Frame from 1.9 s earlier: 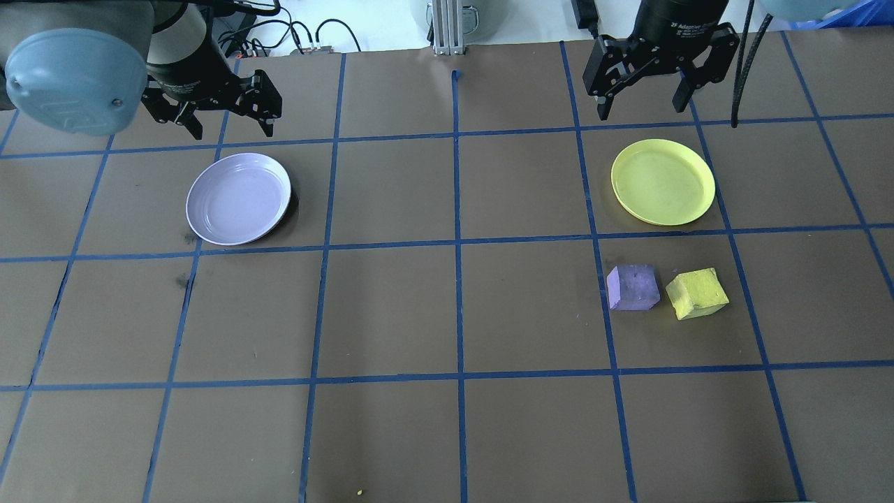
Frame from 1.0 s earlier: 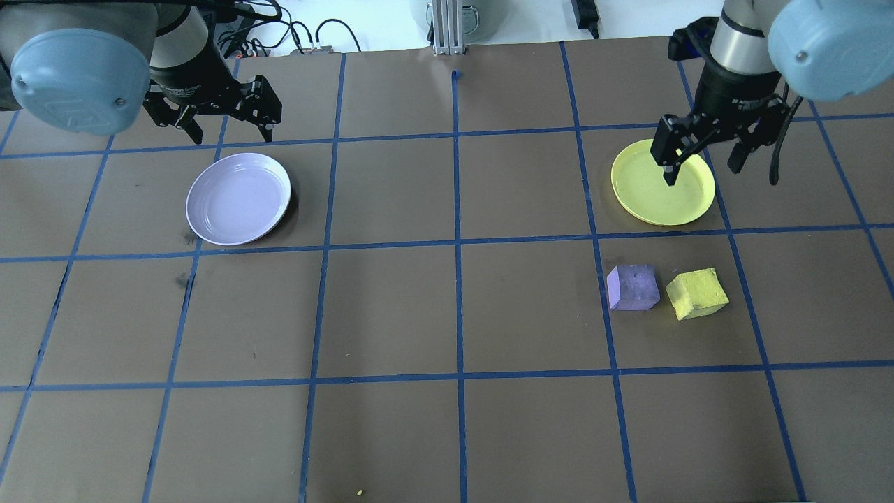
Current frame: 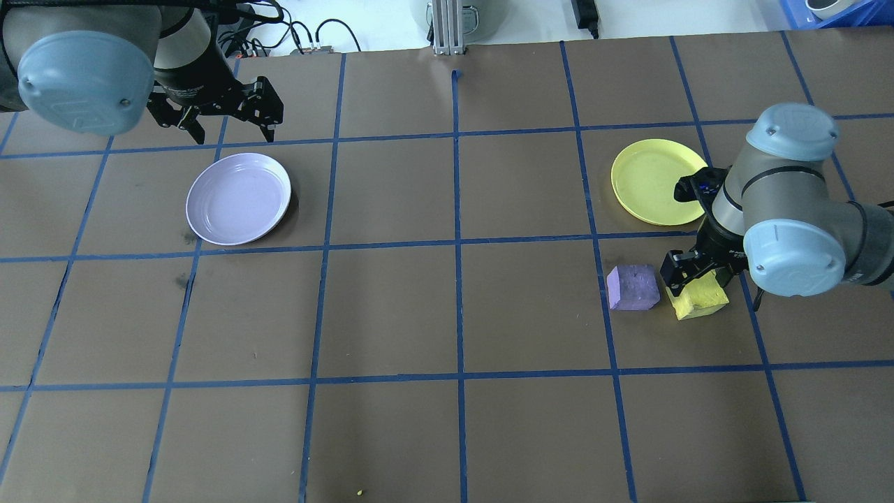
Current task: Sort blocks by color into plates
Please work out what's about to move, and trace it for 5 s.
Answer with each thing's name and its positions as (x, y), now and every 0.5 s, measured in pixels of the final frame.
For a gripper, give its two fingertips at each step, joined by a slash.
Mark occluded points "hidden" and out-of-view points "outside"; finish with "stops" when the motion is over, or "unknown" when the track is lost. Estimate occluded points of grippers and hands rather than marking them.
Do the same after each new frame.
yellow block: (697, 293) (697, 293) (697, 293) (699, 289) (719, 240) (705, 179) (687, 159) (677, 167) (675, 169) (675, 169) hidden
right gripper: (675, 292)/(724, 281) (676, 294)/(727, 283) (677, 298)/(732, 284) (680, 295)/(728, 281) (707, 241)/(743, 228) (693, 177)/(729, 167) (675, 158)/(711, 150) (660, 164)/(705, 158) (647, 170)/(706, 169) (621, 229)/(680, 228) (611, 271)/(669, 271)

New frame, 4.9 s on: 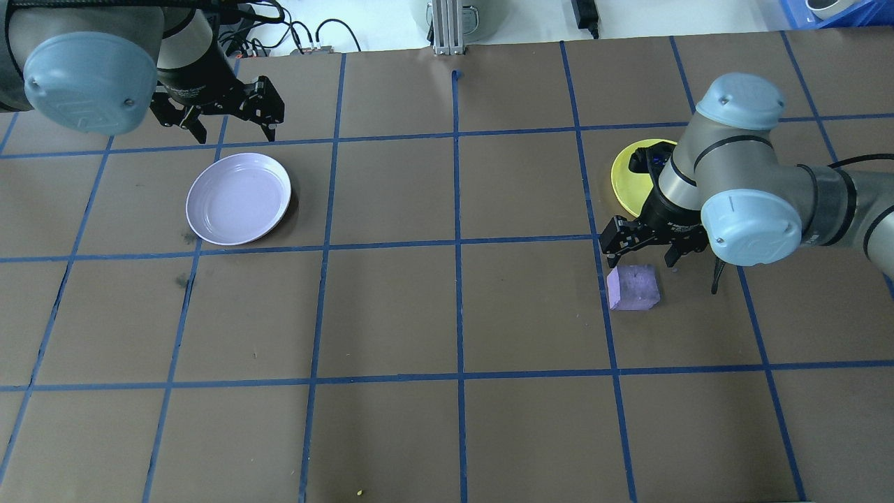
purple block: (633, 288) (633, 288) (630, 286) (580, 256) (502, 245) (441, 256) (421, 264) stops
left gripper: (203, 141)/(272, 140) (203, 140)/(272, 138) (203, 140)/(272, 138) (203, 139)/(272, 137) (203, 138)/(272, 137) (203, 138)/(272, 137) (203, 142)/(272, 141) (203, 142)/(272, 141) (241, 169)/(309, 169) (289, 201)/(353, 201) (336, 239)/(397, 242)
right gripper: (612, 267)/(670, 265) (609, 282)/(665, 284) (609, 284)/(658, 286) (561, 250)/(604, 249) (484, 237)/(522, 237) (424, 247)/(460, 249) (399, 258)/(445, 259) (394, 248)/(448, 249) (494, 193)/(550, 190) (601, 150)/(660, 140) (640, 149)/(699, 138)

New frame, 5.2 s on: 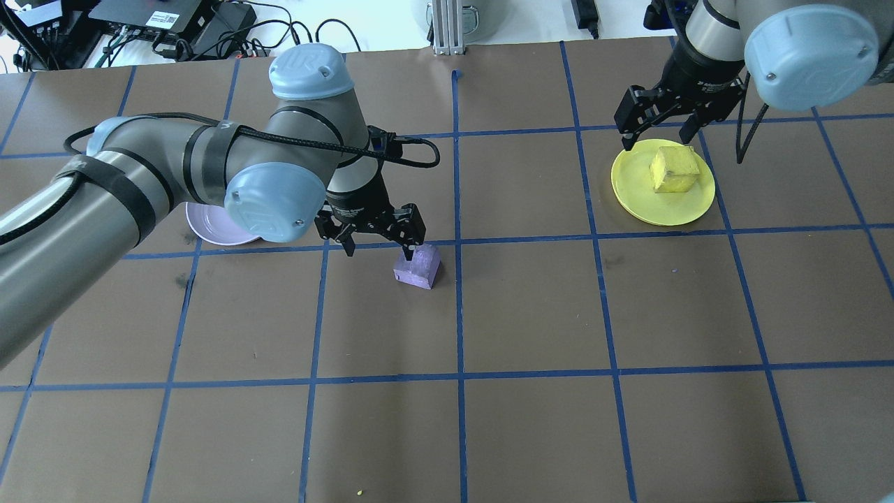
purple block: (418, 264) (418, 264) (418, 264) (418, 264) (415, 264) (391, 242) (330, 192) (252, 173) (221, 176) (244, 211) (247, 210)
left gripper: (349, 254)/(409, 258) (372, 264)/(428, 270) (376, 266)/(431, 272) (380, 269)/(433, 274) (392, 270)/(427, 274) (369, 247)/(399, 251) (305, 196)/(336, 199) (225, 177)/(255, 179) (194, 182)/(225, 183) (180, 176)/(230, 174) (152, 156)/(213, 150)
right gripper: (627, 149)/(684, 142) (621, 164)/(684, 157) (637, 171)/(700, 160) (625, 146)/(693, 133) (576, 158)/(649, 139) stops

